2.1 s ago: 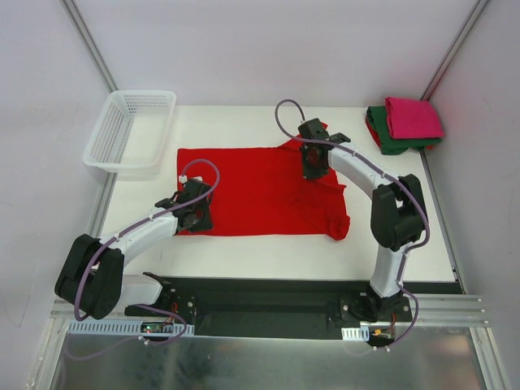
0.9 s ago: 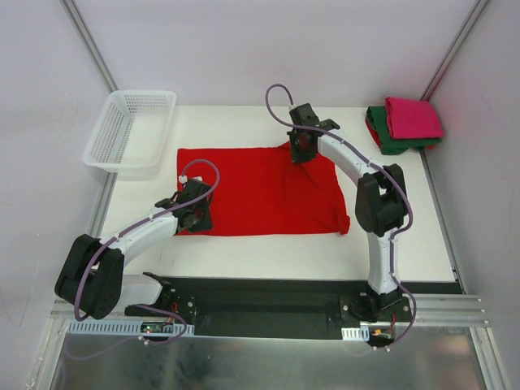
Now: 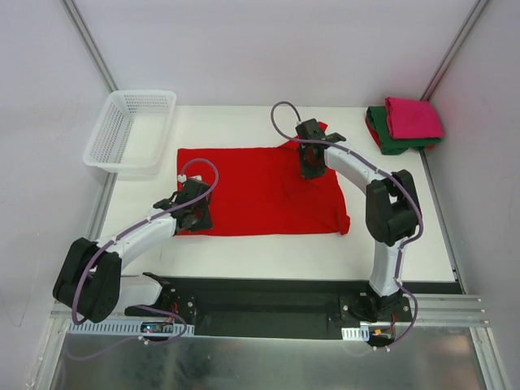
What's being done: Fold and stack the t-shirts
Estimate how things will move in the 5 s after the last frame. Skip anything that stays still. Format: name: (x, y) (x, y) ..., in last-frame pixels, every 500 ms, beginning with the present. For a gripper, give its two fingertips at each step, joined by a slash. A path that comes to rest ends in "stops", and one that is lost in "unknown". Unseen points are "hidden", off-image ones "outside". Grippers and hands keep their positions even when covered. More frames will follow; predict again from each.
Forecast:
robot's left gripper: (205, 226)/(210, 225) (205, 224)/(210, 223) (205, 224)/(210, 223) (203, 224)/(208, 224) (202, 225)/(207, 224) (205, 223)/(208, 222) (238, 210)/(238, 210) (249, 208)/(249, 208) (248, 210)/(248, 210) (246, 211)/(246, 211) (239, 212)/(239, 212)
robot's right gripper: (307, 178)/(309, 178) (316, 194)/(316, 194) (318, 189)/(318, 189) (319, 176)/(319, 176) (321, 167)/(321, 167) (329, 170)/(335, 170) (328, 213)/(343, 213) (335, 223)/(351, 224) (342, 228)/(347, 228) (352, 229)/(352, 229) (359, 226)/(359, 226)

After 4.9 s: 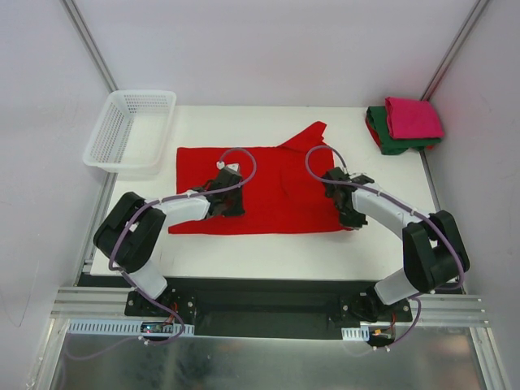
robot's left gripper: (240, 212)/(240, 212) (234, 213)/(234, 213) (234, 213)/(234, 213) (234, 213)/(234, 213) (234, 214)/(234, 214) (234, 214)/(234, 214) (233, 214)/(233, 214) (232, 214)/(232, 214) (231, 215)/(231, 215) (231, 215)/(231, 215) (227, 218)/(227, 218)
robot's right gripper: (359, 227)/(359, 227) (362, 223)/(362, 223) (346, 225)/(356, 226) (341, 235)/(352, 237) (339, 235)/(349, 237) (345, 236)/(345, 236) (351, 228)/(351, 228) (359, 219)/(359, 219) (369, 220)/(369, 220) (359, 216)/(368, 217) (339, 215)/(348, 216)

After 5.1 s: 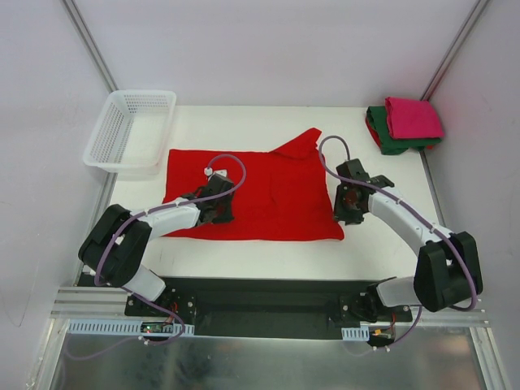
red t-shirt: (252, 193) (252, 193) (252, 193) (252, 193) (253, 195) (253, 198) (253, 198) (254, 198) (256, 200) (261, 204) (262, 205)
robot's right gripper: (337, 221)/(345, 222) (323, 220)/(331, 222) (314, 225)/(322, 226) (317, 227)/(325, 228) (320, 229)/(328, 230) (322, 226)/(330, 226) (310, 208)/(318, 208) (298, 202)/(305, 202) (302, 212)/(309, 212) (308, 220)/(316, 220) (315, 220)/(323, 220)

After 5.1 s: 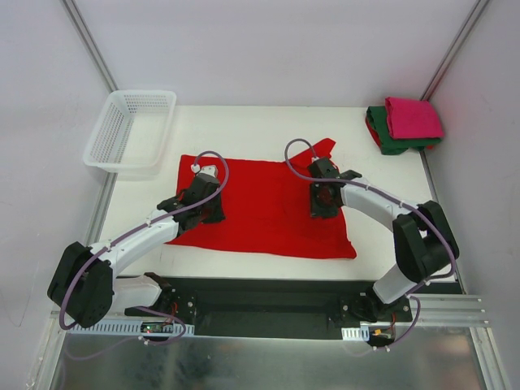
robot's left gripper: (223, 214)/(223, 214) (223, 215)/(223, 215) (224, 202)/(224, 202) (210, 182)/(211, 182) (208, 181)/(208, 181) (208, 181)/(208, 181) (206, 182)/(206, 182) (204, 183)/(204, 183) (203, 185)/(203, 184) (174, 168)/(186, 165) (182, 156)/(190, 155)
robot's right gripper: (314, 217)/(322, 217) (310, 205)/(319, 205) (310, 182)/(319, 183) (326, 157)/(334, 159) (337, 144)/(345, 148) (330, 143)/(338, 150) (331, 140)/(339, 148) (329, 137)/(336, 144) (330, 144)/(330, 144) stops

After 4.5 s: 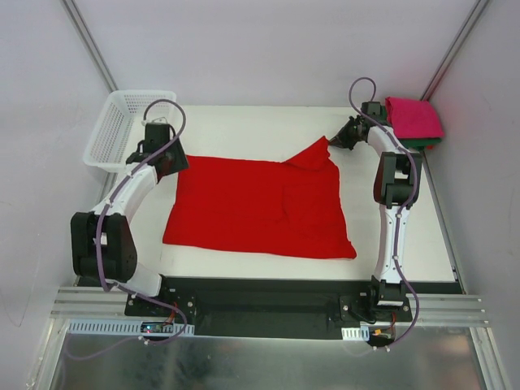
red t-shirt: (262, 206) (262, 206) (262, 206) (262, 205) (262, 205) (262, 204) (262, 203) (262, 203) (262, 206) (258, 213) (258, 217)
robot's left gripper: (174, 168)/(186, 165) (182, 156)/(190, 155) (176, 146)/(187, 146) (177, 156)/(187, 157) (181, 154)/(185, 154) (184, 155)/(184, 155) (181, 157)/(181, 157) (179, 156)/(179, 156) (176, 163)/(176, 163) (169, 171)/(169, 171) (165, 179)/(165, 179)
robot's right gripper: (330, 144)/(330, 144) (330, 144)/(330, 144) (330, 144)/(330, 144) (330, 144)/(330, 144) (330, 144)/(330, 144) (330, 144)/(330, 144) (335, 144)/(335, 144) (343, 122)/(343, 122) (342, 138)/(342, 138) (328, 164)/(328, 164) (345, 184)/(345, 184)

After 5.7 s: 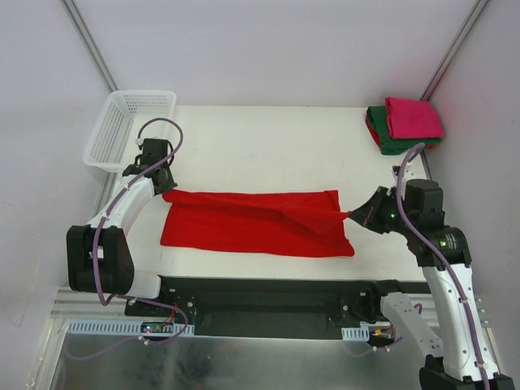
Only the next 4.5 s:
red t-shirt: (258, 223) (258, 224) (257, 226) (257, 229) (258, 230) (259, 231) (259, 232) (261, 234) stops
robot's left gripper: (165, 188)/(165, 188) (162, 191)/(162, 191) (159, 194)/(159, 194) (160, 201)/(160, 201) (159, 214)/(159, 214) (157, 221)/(157, 221) (142, 227)/(168, 212) (146, 214)/(171, 198) (174, 201)/(198, 192) (196, 205)/(204, 202)
robot's right gripper: (350, 214)/(350, 214) (351, 232)/(351, 232) (354, 239)/(354, 239) (356, 246)/(356, 246) (355, 249)/(355, 249) (353, 260)/(353, 260) (351, 263)/(351, 263) (345, 262)/(361, 267) (339, 227)/(339, 227) (315, 224)/(315, 224)

